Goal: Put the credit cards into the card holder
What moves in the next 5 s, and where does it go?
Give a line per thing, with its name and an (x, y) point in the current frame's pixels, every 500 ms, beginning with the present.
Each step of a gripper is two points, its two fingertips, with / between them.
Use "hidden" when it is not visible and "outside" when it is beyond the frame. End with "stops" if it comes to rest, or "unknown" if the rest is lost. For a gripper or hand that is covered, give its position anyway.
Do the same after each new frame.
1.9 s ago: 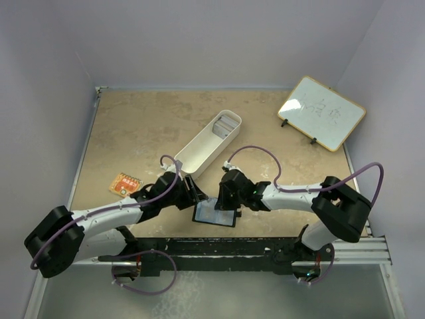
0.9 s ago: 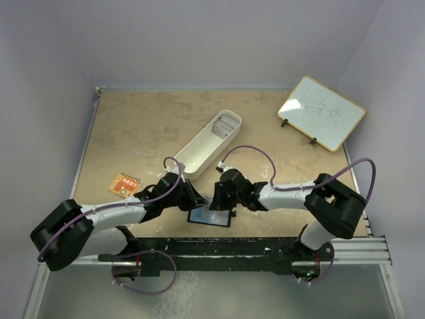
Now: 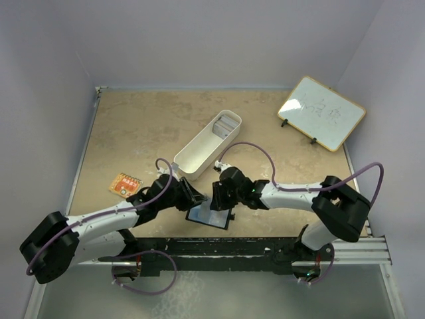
black card holder with clear sleeves: (210, 213) (210, 213) (210, 213) (210, 213) (213, 213) (217, 213) (218, 213) stops
silver card with dark stripe: (218, 214) (218, 214) (220, 214) (220, 214) (223, 214) (226, 215) (227, 215) stops
robot's left gripper: (202, 201)/(206, 198) (208, 201)/(212, 198) (211, 206)/(217, 202) (187, 202)/(200, 198) (189, 206)/(202, 202) (196, 207)/(208, 203) (196, 206)/(208, 202) (194, 210)/(205, 206) (197, 211)/(208, 208) (198, 211)/(209, 207) (194, 209)/(206, 205)
robot's right gripper: (211, 207)/(214, 207) (219, 206)/(223, 205) (230, 191)/(237, 190) (226, 162)/(234, 159) (214, 138)/(224, 131) (211, 134)/(221, 126) (216, 131)/(224, 123) (221, 130)/(228, 123) (223, 127)/(226, 124) (224, 125)/(224, 125) (222, 124)/(222, 124)

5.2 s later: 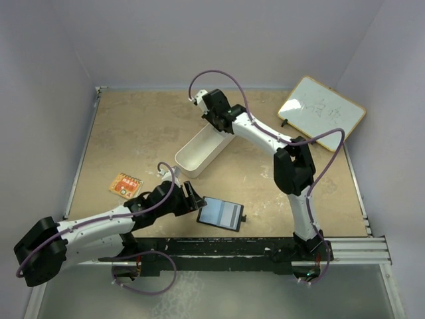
silver printed credit card: (222, 131) (221, 128) (226, 154) (232, 194) (229, 210) (227, 211) stops
robot's left gripper: (194, 207)/(205, 203) (191, 207)/(203, 204) (193, 209)/(202, 207) (196, 210)/(203, 208) (199, 213)/(201, 212) stops
robot's right gripper: (223, 121)/(223, 121) (225, 120)/(225, 120) (233, 154)/(233, 154) (236, 195)/(236, 195) (234, 207)/(234, 207) (232, 209)/(232, 209) (231, 210)/(231, 210) (230, 210)/(230, 210) (230, 209)/(230, 209) (227, 209)/(228, 209) (226, 211)/(228, 212)

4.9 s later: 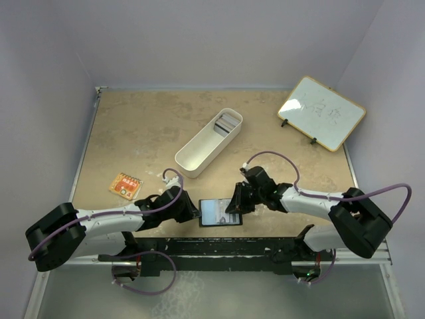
silver printed credit card: (225, 211) (224, 212) (223, 212) (222, 212) (222, 212) (221, 212) (217, 212) (213, 212) (211, 212) (209, 212) (207, 211)
robot's right gripper: (226, 211)/(228, 211) (224, 210)/(228, 211) (222, 209)/(226, 210) (218, 208)/(223, 208) (219, 207)/(226, 208) (215, 208)/(222, 208) (215, 208)/(218, 209) (216, 210)/(218, 210) (217, 211)/(218, 211) (213, 208)/(214, 208) (213, 206)/(216, 206)

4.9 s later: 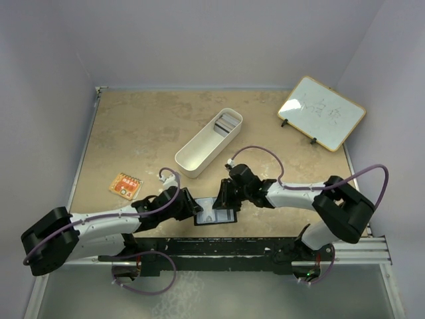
silver card with dark stripe: (222, 130) hidden hidden hidden hidden hidden hidden hidden hidden hidden (219, 149)
robot's left gripper: (196, 211)/(202, 209) (189, 200)/(200, 195) (176, 196)/(193, 191) (167, 185)/(187, 182) (166, 187)/(187, 185) (166, 187)/(187, 185) (165, 187)/(187, 185) (165, 187)/(186, 185) (166, 188)/(187, 186) (170, 191)/(190, 188) (179, 190)/(196, 185)
robot's right gripper: (213, 207)/(215, 207) (215, 187)/(220, 185) (216, 144)/(223, 141) (214, 129)/(222, 123) (218, 130)/(226, 121) (223, 131)/(231, 122) (224, 125)/(228, 121) (225, 123)/(226, 123) (224, 119)/(224, 119) (225, 123)/(225, 123) (221, 150)/(221, 150)

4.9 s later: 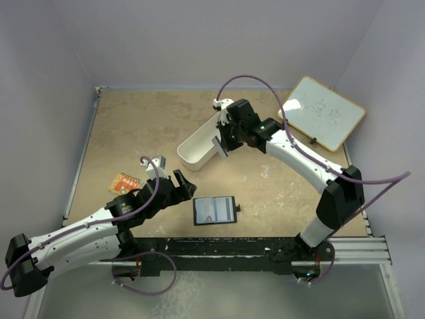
silver card with dark stripe: (220, 147) (211, 164) (203, 181) (203, 184) (205, 185) (208, 184) (210, 182) (212, 180) (213, 179) (214, 179) (216, 182)
silver card with dark stripe: hidden hidden (203, 181) (203, 184) (205, 185) (207, 184) (209, 182) (211, 180) stops
robot's left gripper: (178, 191)/(195, 186) (186, 178)/(197, 172) (197, 177)/(201, 174) (203, 179)/(204, 178) (204, 181)/(205, 180) (202, 181)/(202, 181) (202, 181)/(202, 181) (202, 180)/(203, 180) (205, 179)/(205, 179) (209, 179)/(209, 178) (205, 179)/(205, 179)
robot's right gripper: (222, 145)/(222, 145) (212, 171)/(212, 171) (208, 178)/(208, 178) (207, 183)/(208, 183) (208, 185)/(208, 185) (213, 183)/(213, 183) (215, 178)/(215, 178) (217, 178)/(217, 178) (218, 178)/(218, 178) (218, 178)/(218, 178) (220, 182)/(220, 182)

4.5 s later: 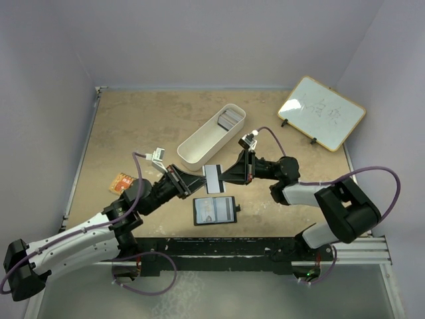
silver card with dark stripe: (214, 179) (216, 183) (218, 186) (219, 188) (219, 190) (220, 194) (223, 197) (228, 200) (234, 204) (236, 210) (236, 210)
silver card with dark stripe: (213, 179) (214, 180) (214, 182) (213, 184) (212, 187) (208, 190) (205, 194) (207, 204) (210, 210) stops
robot's left gripper: (209, 178)/(209, 178) (205, 179)/(205, 179) (207, 180)/(208, 180) (212, 181)/(212, 180) (210, 185)/(210, 184) (203, 184)/(203, 184) (200, 190)/(201, 190) (204, 202)/(205, 202) (206, 208)/(207, 208) stops
robot's right gripper: (218, 178)/(218, 178) (220, 182)/(220, 182) (220, 181)/(220, 181) (220, 181)/(220, 181) (220, 185)/(220, 186) (221, 189)/(221, 189) (223, 192)/(223, 192) (227, 189)/(227, 189) (234, 199)/(234, 199) (236, 206)/(236, 206) (236, 206)/(236, 206)

